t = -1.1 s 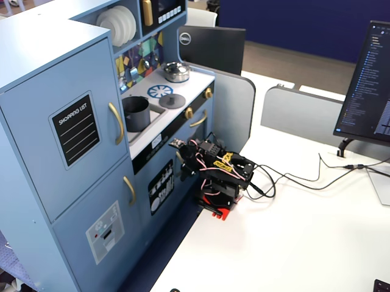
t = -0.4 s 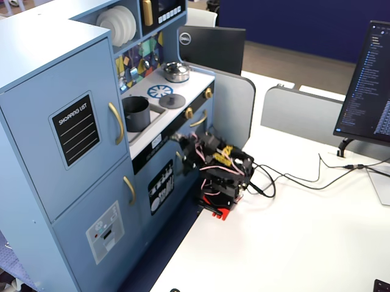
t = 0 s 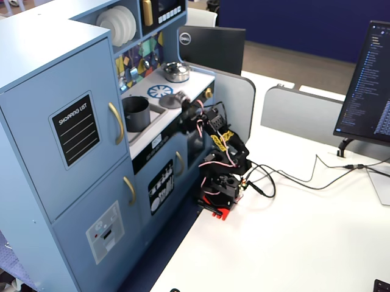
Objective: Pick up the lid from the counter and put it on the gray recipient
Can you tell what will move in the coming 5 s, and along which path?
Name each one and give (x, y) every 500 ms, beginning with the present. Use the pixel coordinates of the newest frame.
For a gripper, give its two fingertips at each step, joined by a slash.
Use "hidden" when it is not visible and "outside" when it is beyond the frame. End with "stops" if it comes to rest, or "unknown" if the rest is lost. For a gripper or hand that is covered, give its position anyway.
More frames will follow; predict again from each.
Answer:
gray round lid: (172, 101) (172, 101) (172, 101) (172, 101) (173, 101) (164, 101) (149, 102) (136, 102) stops
black robot gripper: (172, 131)/(175, 130) (168, 102)/(171, 100) (163, 102)/(171, 100) (161, 101)/(172, 98) (165, 100)/(173, 98) (160, 100)/(164, 98) (145, 101)/(149, 98) (133, 102)/(137, 99) (133, 107)/(139, 102) (133, 111)/(142, 105) (161, 152)/(165, 150)

